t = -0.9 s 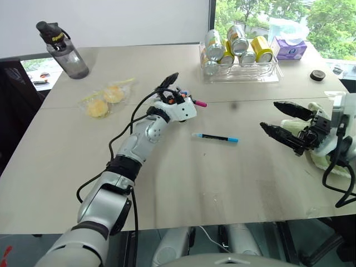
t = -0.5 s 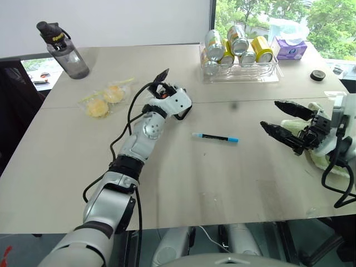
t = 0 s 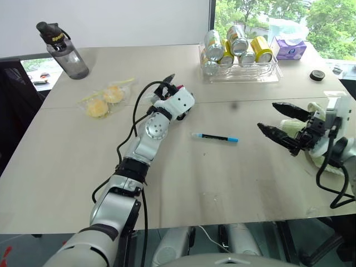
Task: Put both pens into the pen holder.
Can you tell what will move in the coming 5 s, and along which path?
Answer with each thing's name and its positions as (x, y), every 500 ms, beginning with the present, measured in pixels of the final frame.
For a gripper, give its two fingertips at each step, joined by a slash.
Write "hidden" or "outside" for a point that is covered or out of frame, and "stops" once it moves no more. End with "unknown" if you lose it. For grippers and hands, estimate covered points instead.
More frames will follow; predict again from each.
pink-capped pen: (166, 93) (159, 93) (159, 93) (159, 93) (159, 93) (159, 93) (159, 93) hidden hidden (164, 91) (164, 91)
black pen with blue ends: (215, 137) (209, 137) (209, 136) (208, 126) (202, 97) (199, 98) (201, 102) (192, 81) (188, 84) (186, 88) (179, 92)
left gripper: (175, 74)/(184, 95) (180, 120)/(194, 140) (158, 138)/(169, 160) (164, 124)/(173, 141) (190, 89)/(187, 95) (197, 83)/(193, 91) (200, 89)/(198, 95) (203, 68)/(200, 73) (204, 74)/(202, 79) (201, 80)/(199, 85) (192, 84)/(191, 89)
right gripper: (272, 104)/(257, 124) (237, 119)/(228, 139) (224, 130)/(220, 143) (223, 131)/(221, 136) (218, 110)/(214, 115) (216, 111)/(212, 117) (222, 110)/(213, 123) (259, 105)/(252, 118) (269, 101)/(262, 114) (271, 99)/(264, 112) (273, 98)/(266, 110)

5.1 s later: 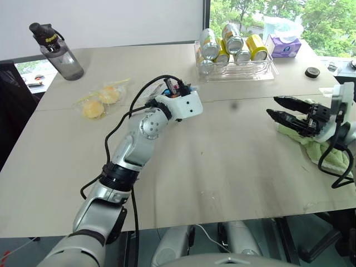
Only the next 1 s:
black pen with blue ends: (177, 92) (168, 94) hidden
left gripper: (190, 85)/(190, 90) (180, 86)/(180, 91) (174, 72)/(179, 91)

